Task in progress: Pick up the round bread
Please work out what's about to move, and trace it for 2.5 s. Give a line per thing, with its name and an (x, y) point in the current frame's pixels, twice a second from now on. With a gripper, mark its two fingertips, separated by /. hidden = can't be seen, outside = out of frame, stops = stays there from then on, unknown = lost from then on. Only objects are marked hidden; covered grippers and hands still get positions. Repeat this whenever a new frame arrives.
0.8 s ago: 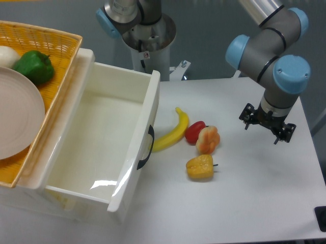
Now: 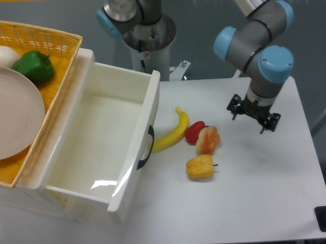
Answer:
round bread roll: (208, 140) (208, 140) (208, 140) (222, 140) (235, 141) (243, 141)
gripper: (261, 130)/(236, 117) (241, 130)/(215, 121) (225, 137)/(201, 128) (217, 133)/(217, 133) (230, 132)/(230, 132) (254, 130)/(254, 130)

